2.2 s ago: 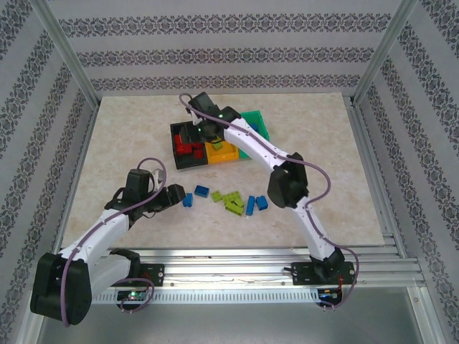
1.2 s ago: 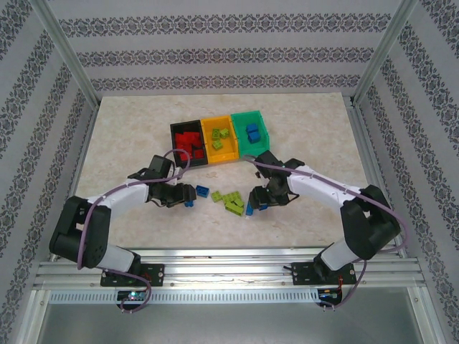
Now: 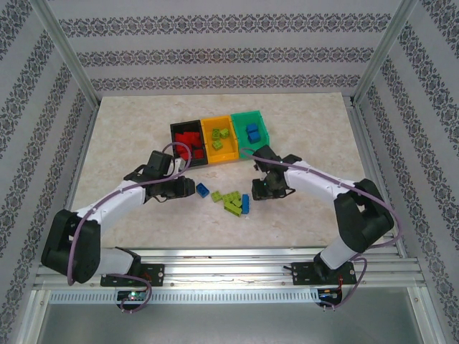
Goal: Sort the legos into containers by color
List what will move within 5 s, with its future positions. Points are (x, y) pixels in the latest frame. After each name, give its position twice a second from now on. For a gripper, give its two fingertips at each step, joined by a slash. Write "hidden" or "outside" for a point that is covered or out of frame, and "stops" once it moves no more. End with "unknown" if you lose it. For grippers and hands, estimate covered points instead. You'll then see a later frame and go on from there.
medium blue lego brick: (202, 190) (202, 190) (202, 190) (202, 190) (202, 190) (202, 190) (202, 190) (202, 191) (176, 247) hidden hidden
long blue lego brick: (245, 204) (245, 204) (245, 204) (245, 204) (245, 204) (249, 203) (248, 148) (255, 139) stops
robot's left gripper: (188, 191)/(194, 190) (192, 181)/(198, 180) (216, 136)/(221, 135) (240, 114)/(248, 113) (233, 124)/(245, 123) (208, 165)/(221, 164) (194, 189)/(208, 188) (193, 190)/(209, 189) (197, 188)/(206, 189) (198, 178)/(209, 179) (189, 184)/(202, 184)
robot's right gripper: (258, 196)/(265, 196) (247, 131)/(259, 132) (257, 149)/(273, 150) (261, 189)/(278, 190) (245, 197)/(261, 197) (246, 198)/(250, 198) (246, 146)/(251, 147) (245, 134)/(258, 135) (254, 147)/(268, 148) (254, 165)/(268, 165) (251, 178)/(264, 178)

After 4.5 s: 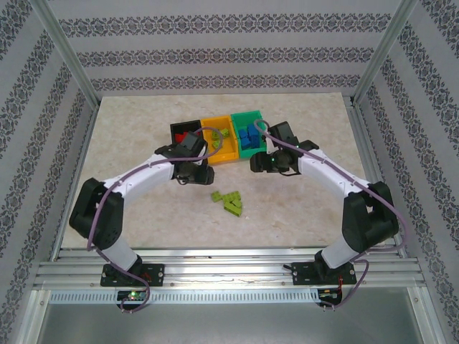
small lime green lego brick: (237, 203) (237, 203) (236, 203) hidden hidden (227, 145) (223, 150) (223, 150) (223, 150) hidden hidden
robot's left gripper: (197, 178)/(209, 179) (189, 184)/(202, 184) (193, 185)/(206, 185) (197, 189)/(210, 188) (207, 193)/(219, 193) (207, 195)/(218, 195) (209, 195)/(215, 195) (214, 165)/(219, 165) (212, 134)/(223, 133) (196, 143)/(210, 142) (184, 183)/(198, 182)
robot's right gripper: (254, 166)/(268, 165) (250, 178)/(264, 178) (228, 203)/(243, 199) (239, 206)/(251, 203) (247, 205)/(251, 204) (221, 143)/(231, 143) (234, 170)/(247, 169) (237, 216)/(250, 210) (230, 219)/(244, 212) (236, 215)/(241, 212) (211, 150)/(220, 148)

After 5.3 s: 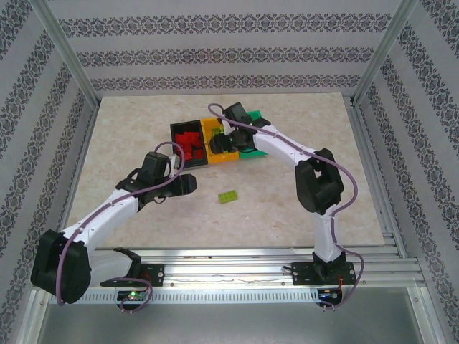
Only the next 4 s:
wide lime green lego brick: (228, 197) hidden hidden hidden hidden (217, 127) stops
robot's left gripper: (180, 186)/(194, 183) (181, 186)/(195, 183) (178, 189)/(192, 186) (176, 188)/(191, 186) (163, 186)/(183, 179) (143, 180)/(162, 169) (118, 179)/(140, 167) (118, 178)/(142, 171) (126, 169)/(149, 165)
robot's right gripper: (214, 148)/(228, 146) (224, 203)/(244, 196) (220, 201)/(237, 194) (219, 180)/(232, 176) (212, 135)/(230, 131) (248, 150)/(270, 145) (315, 170)/(341, 177) (309, 161)/(334, 167) (301, 157)/(325, 159)

